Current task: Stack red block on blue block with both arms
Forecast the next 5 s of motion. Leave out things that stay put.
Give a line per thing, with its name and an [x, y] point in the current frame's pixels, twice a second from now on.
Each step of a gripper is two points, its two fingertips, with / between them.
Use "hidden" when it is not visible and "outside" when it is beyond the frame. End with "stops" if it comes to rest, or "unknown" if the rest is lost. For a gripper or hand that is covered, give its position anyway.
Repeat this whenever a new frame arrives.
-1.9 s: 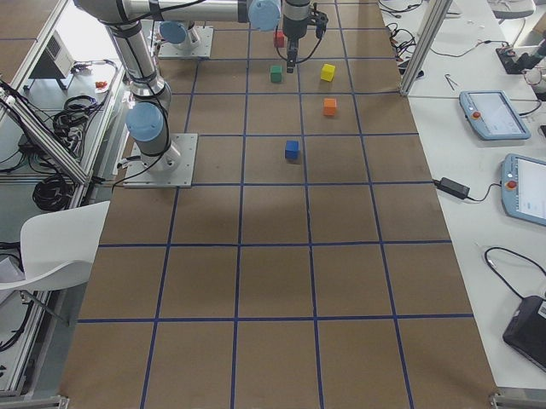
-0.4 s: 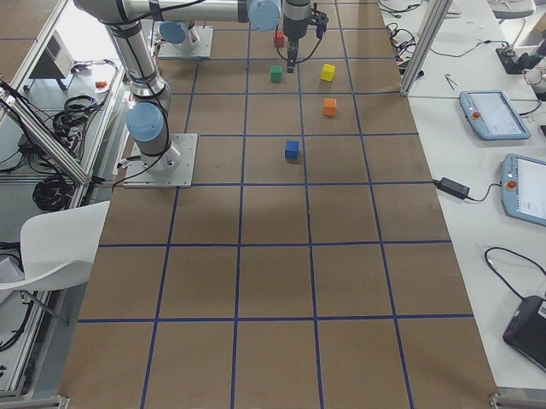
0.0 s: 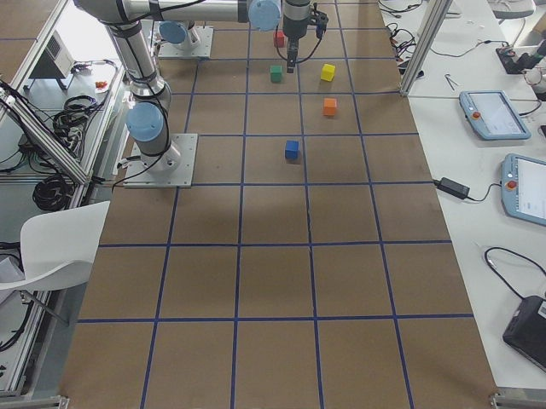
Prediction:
red block: [279, 38] [279, 38] [279, 38] [279, 38] [279, 38] [279, 38] [282, 38] hidden hidden hidden [281, 101]
robot's left gripper: outside outside outside/[290, 1] [287, 1]/[286, 11] [278, 19]/[278, 30] [275, 28]/[276, 38] [278, 32]/[279, 38] [289, 28]/[289, 35] [293, 52]/[295, 59] [285, 83]/[285, 90] [282, 90]/[283, 99]

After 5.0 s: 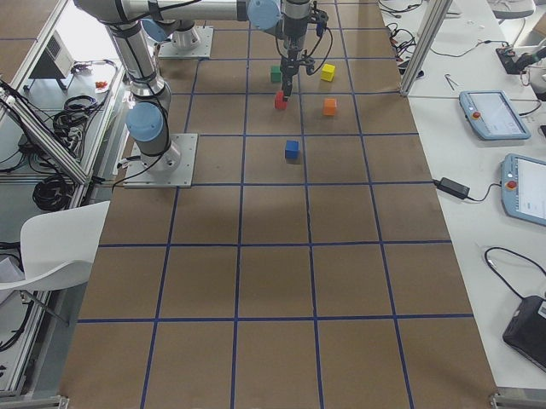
robot's left gripper: [282, 90]/[283, 99] [307, 57]/[311, 68] outside/[345, 2] outside outside outside outside outside stops
robot's right gripper: [291, 55]/[290, 72] [291, 55]/[290, 73] [291, 60]/[290, 76] [290, 61]/[289, 77] [290, 62]/[289, 78] [289, 62]/[288, 77] [292, 65]/[289, 81] [296, 68]/[293, 82] [290, 79]/[286, 92] [282, 89]/[276, 102] [279, 93]/[275, 103]

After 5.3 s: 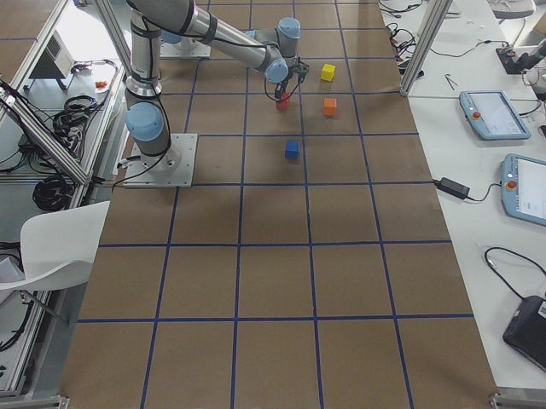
red block: [282, 101] [290, 101] [296, 121] [295, 129] [293, 134] [293, 138] stops
robot's right gripper: [280, 94]/[277, 102] [288, 95]/[286, 104] [294, 115]/[293, 124] [293, 124]/[292, 134] [290, 128]/[289, 138] [290, 130]/[288, 141] stops

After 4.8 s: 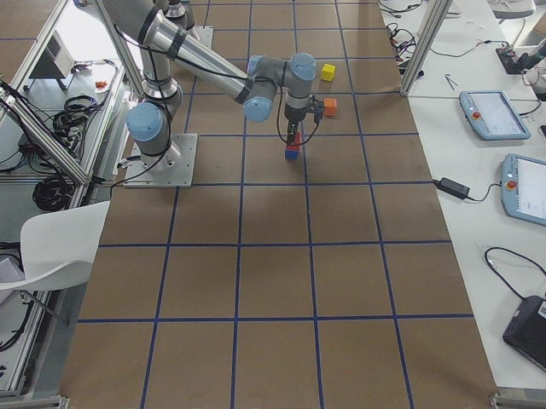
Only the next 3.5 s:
robot's right gripper: [291, 135]/[289, 145] [292, 130]/[290, 146] [299, 120]/[297, 138] [293, 78]/[293, 96] [295, 62]/[294, 80] [299, 60]/[298, 78] stops

